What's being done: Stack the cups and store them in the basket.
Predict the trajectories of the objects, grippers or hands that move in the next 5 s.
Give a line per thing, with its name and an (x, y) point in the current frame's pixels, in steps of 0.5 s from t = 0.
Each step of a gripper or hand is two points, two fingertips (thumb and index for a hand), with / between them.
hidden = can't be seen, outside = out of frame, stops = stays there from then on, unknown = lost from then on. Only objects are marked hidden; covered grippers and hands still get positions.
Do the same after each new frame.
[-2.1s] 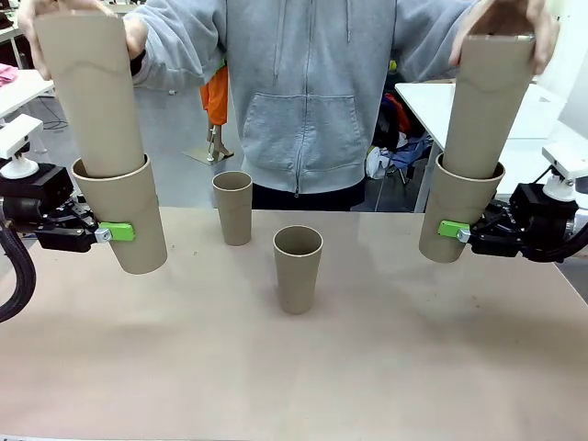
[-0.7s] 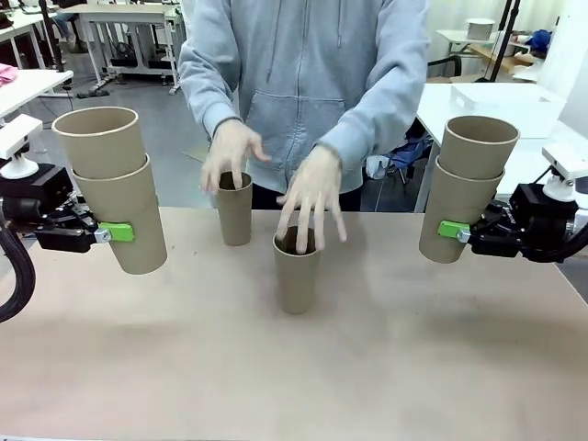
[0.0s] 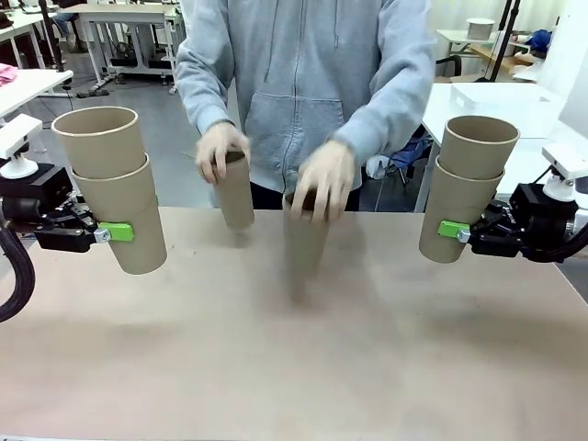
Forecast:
tan cup: (232, 190) (164, 42) (80, 30) (86, 60) (89, 85) (92, 108) (95, 130) stops
tan cup: (306, 233) (402, 42) (502, 32) (502, 67) (497, 92) (490, 115) (483, 138) (481, 142) stops
hand on the left: (248, 162)/(222, 177) outside outside (132, 29)/(37, 20) (136, 48)/(37, 45) (141, 71)/(38, 75) (146, 95)/(38, 106) (200, 133)/(136, 143) (266, 175)/(258, 181) (254, 190)/(247, 194) (242, 206)/(235, 208)
hand on the right: (299, 188)/(294, 218) outside outside (471, 17)/(562, 26) (464, 37)/(554, 48) (454, 62)/(543, 76) (444, 87)/(532, 104) (416, 139)/(466, 151) (383, 198)/(387, 203) (368, 202)/(373, 205) (354, 206)/(359, 208)

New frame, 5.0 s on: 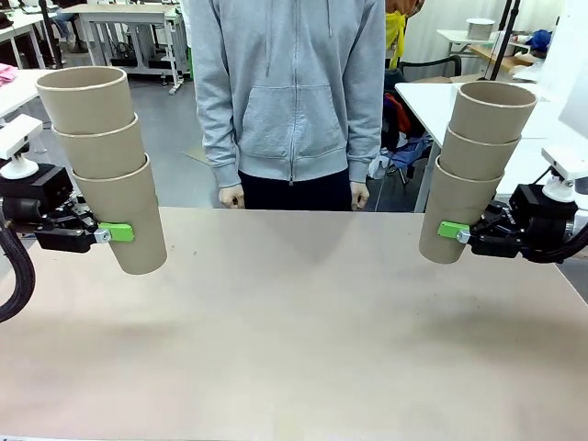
hand on the left: (242, 206)/(235, 208) (243, 206)/(236, 208) (241, 205)/(234, 208) (243, 205)/(236, 208) (276, 204)/(268, 207) (308, 203)/(300, 206) (379, 178)/(371, 182) (396, 172)/(390, 177) (444, 148)/(440, 153) (536, 95)/(538, 100) (554, 91)/(559, 96)
hand on the right: (354, 206)/(359, 208) (354, 207)/(359, 209) (350, 208)/(356, 210) (352, 206)/(357, 209) outside outside outside outside outside (459, 85)/(453, 100) (458, 86)/(452, 100)

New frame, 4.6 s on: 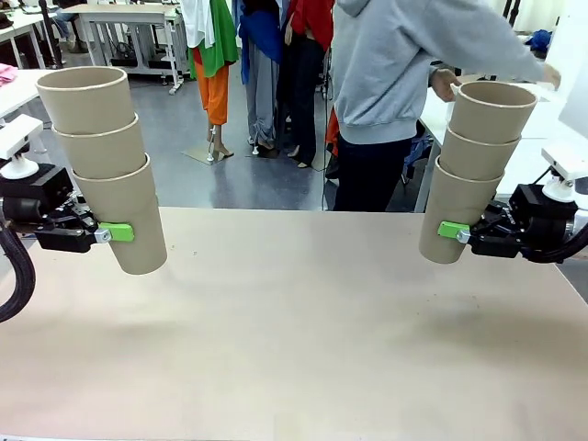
white plastic basket: (507, 109) (506, 108) (481, 92) (466, 79) (455, 86) (419, 110) (368, 132) (319, 150) (296, 203) (294, 241) (298, 251)
hand on the left: (554, 85)/(558, 90) (554, 93)/(559, 97) (528, 87)/(529, 95) (486, 66)/(483, 75) (455, 65)/(458, 78) (394, 82)/(399, 99) (310, 100)/(309, 119) (245, 112)/(244, 127) (211, 157)/(216, 171) (198, 193)/(208, 211) (196, 201)/(207, 223)
hand on the right: (459, 85)/(453, 100) (457, 87)/(452, 100) outside (447, 46)/(450, 57) (458, 53)/(454, 62) (461, 73)/(453, 85) (430, 96)/(420, 107) (395, 116)/(385, 125) (389, 163)/(377, 176) (395, 195)/(381, 212) (400, 202)/(383, 220)

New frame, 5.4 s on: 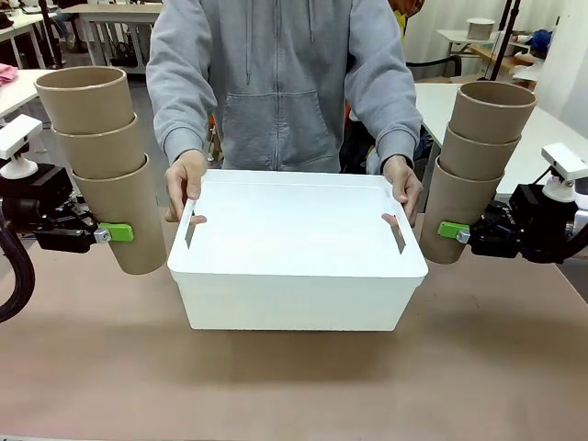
tan cup: (120, 216) (120, 216) (120, 216) (134, 206) (157, 189) (179, 172) (238, 209) (259, 244) (264, 257) (267, 262) (263, 274)
tan cup: (107, 173) (107, 173) (107, 173) (128, 162) (161, 144) (195, 126) (265, 180) (289, 228) (296, 247) (299, 252) (292, 264)
tan cup: (96, 135) (96, 135) (96, 135) (122, 122) (166, 99) (210, 76) (291, 151) (318, 212) (327, 236) (328, 243) (320, 255)
hand on the left: (193, 198)/(205, 220) (194, 203)/(206, 225) (191, 225)/(203, 243) (189, 232)/(202, 247) (188, 229)/(200, 243) (187, 225)/(199, 239) (186, 227)/(199, 239) (186, 228)/(199, 240) (186, 229)/(201, 238) stops
hand on the right: (401, 200)/(383, 217) (401, 205)/(385, 221) (394, 183)/(386, 201) (390, 173)/(385, 192) (388, 173)/(383, 190) stops
robot's left gripper: (135, 232)/(158, 201) (135, 232)/(158, 201) (135, 232)/(158, 201) (135, 233)/(158, 201) (120, 210)/(146, 180) (192, 198)/(208, 168) (257, 237)/(262, 205) (273, 273)/(276, 243) (276, 285)/(278, 253) (283, 288)/(284, 254) (281, 282)/(282, 245)

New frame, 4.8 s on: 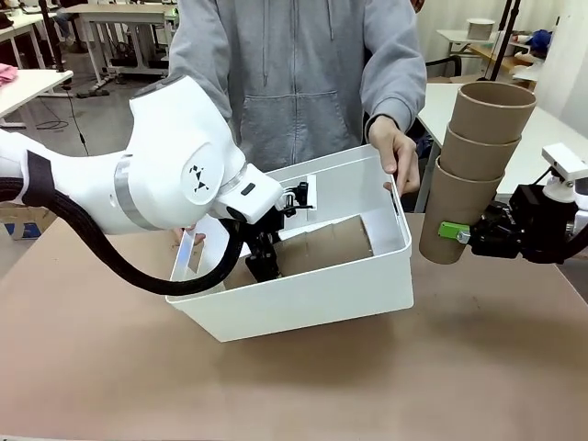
tan cup: (268, 266) (254, 286) (247, 296) (239, 280) (276, 259) (255, 263) (241, 266) (251, 269) stops
tan cup: (299, 256) (283, 276) (276, 287) (269, 275) (294, 258) (281, 264) (277, 270) (305, 279) stops
tan cup: (326, 247) (311, 266) (303, 277) (299, 269) (310, 257) (305, 264) (307, 273) (336, 284) (337, 286) stops
tan cup: (458, 210) (458, 210) (458, 210) (458, 210) (458, 210) (458, 210) (458, 210) (457, 207) (445, 188) (390, 168) (345, 171)
tan cup: (469, 175) (469, 175) (469, 175) (469, 175) (469, 175) (469, 175) (469, 175) (469, 171) (453, 151) (382, 132) (324, 142)
tan cup: (481, 142) (481, 142) (481, 142) (481, 142) (481, 142) (481, 142) (481, 142) (481, 137) (460, 113) (374, 97) (304, 115)
white plastic basket: (291, 243) (294, 243) (289, 243) (284, 238) (288, 229) stops
hand on the left: (188, 228)/(204, 236) (191, 230)/(206, 238) (188, 228)/(203, 237) (178, 198)/(191, 211) (179, 171)/(190, 188) (180, 168)/(190, 186) (181, 164)/(190, 182) (185, 155)/(193, 175) (192, 151)/(198, 172) (190, 154)/(197, 175) (190, 157)/(197, 178)
hand on the right: (390, 171)/(385, 186) (390, 175)/(385, 189) (387, 175)/(381, 188) (392, 181)/(383, 195) (400, 178)/(389, 194) (398, 189)/(385, 204) (396, 201)/(382, 213) (397, 213)/(381, 222) (398, 218)/(382, 226) stops
robot's left gripper: (284, 288)/(284, 251) (267, 257)/(267, 222) (169, 187)/(179, 159) (28, 178)/(56, 151) (24, 187)/(53, 159) stops
robot's right gripper: (429, 201)/(437, 227) (429, 201)/(437, 227) (429, 201)/(437, 227) (429, 201)/(437, 227) (429, 201)/(437, 227) (429, 201)/(437, 227) (429, 201)/(437, 227) (429, 202)/(437, 227) (425, 168)/(429, 193) (369, 141)/(364, 166) (338, 170)/(330, 194)

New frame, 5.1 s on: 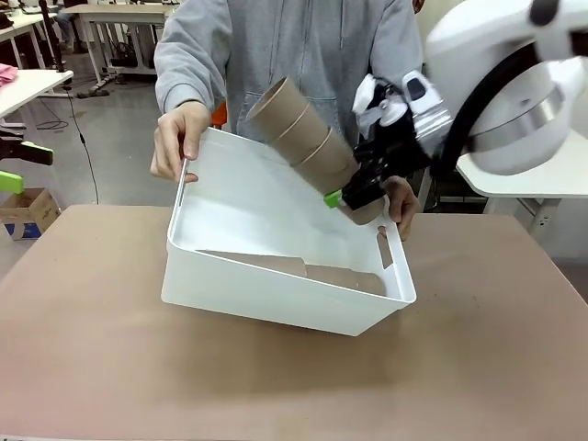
tan cup: (254, 272) (252, 275) (255, 275) (259, 277) (265, 277) (260, 283) (260, 281) (262, 272) (265, 264) (269, 261) (269, 260)
tan cup: (307, 283) (301, 285) (303, 284) (308, 285) (313, 286) (304, 290) (305, 288) (311, 277) (317, 267) (319, 261) (320, 260)
tan cup: (337, 289) (331, 290) (332, 290) (336, 290) (341, 291) (332, 295) (333, 293) (342, 281) (349, 269) (351, 262) (352, 261)
tan cup: (339, 178) (332, 199) (325, 218) (327, 235) (329, 243) (325, 254) (326, 252) (332, 241) (338, 231) (340, 226) (341, 225)
tan cup: (317, 153) (308, 179) (299, 200) (300, 220) (302, 231) (300, 249) (300, 247) (305, 237) (310, 228) (312, 224) (312, 223)
tan cup: (295, 129) (285, 159) (275, 184) (274, 206) (277, 218) (272, 244) (272, 242) (277, 234) (281, 227) (283, 223) (284, 222)
hand on the left: (190, 158)/(198, 178) (188, 164)/(196, 183) (190, 166)/(198, 184) (194, 167)/(201, 186) (200, 168)/(207, 186) (198, 178)/(205, 196) (196, 176)/(203, 193) (189, 172)/(199, 189) (186, 169)/(197, 187) stops
hand on the right: (396, 220)/(379, 229) (388, 224)/(375, 235) (389, 224)/(375, 233) (393, 224)/(378, 232) (398, 225)/(381, 233) (390, 230)/(376, 238) (391, 226)/(376, 235) (396, 205)/(382, 217) (400, 187)/(387, 202) (401, 178)/(389, 194) (402, 176)/(390, 192)
robot's right gripper: (333, 178)/(325, 203) (325, 204)/(317, 229) (317, 216)/(312, 241) (319, 236)/(315, 262) (322, 243)/(319, 271) (322, 233)/(319, 264) (340, 182)/(337, 214) (426, 127)/(428, 160) (491, 147)/(501, 176) stops

